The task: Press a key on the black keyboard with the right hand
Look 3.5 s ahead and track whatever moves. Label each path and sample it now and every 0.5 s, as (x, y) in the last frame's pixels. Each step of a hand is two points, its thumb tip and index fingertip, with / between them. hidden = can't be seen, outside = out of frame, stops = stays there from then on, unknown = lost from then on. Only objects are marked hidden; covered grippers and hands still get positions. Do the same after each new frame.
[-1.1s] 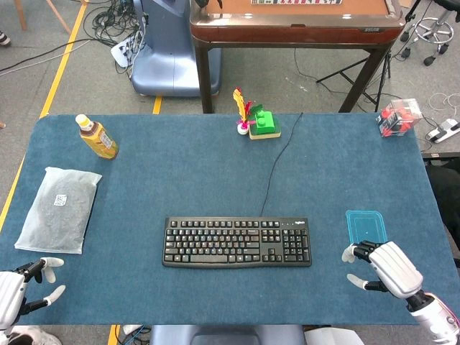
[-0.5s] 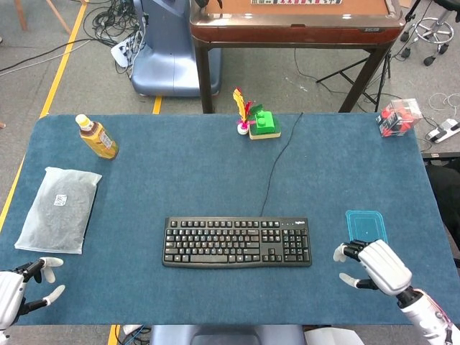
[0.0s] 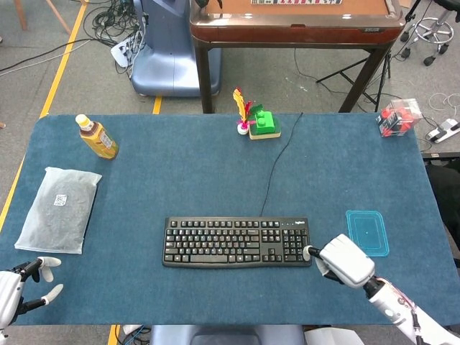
left white robot hand: (62, 285)/(60, 262) (60, 285)/(58, 261) (58, 285)/(55, 261) (57, 283)/(54, 260) stops
right white robot hand: (317, 261)/(307, 259) (293, 262)/(282, 260) (275, 264)/(263, 259) (268, 265)/(258, 262) (267, 261)/(257, 258) (264, 262)/(254, 259) (264, 262)/(254, 259) (275, 259)/(263, 254)

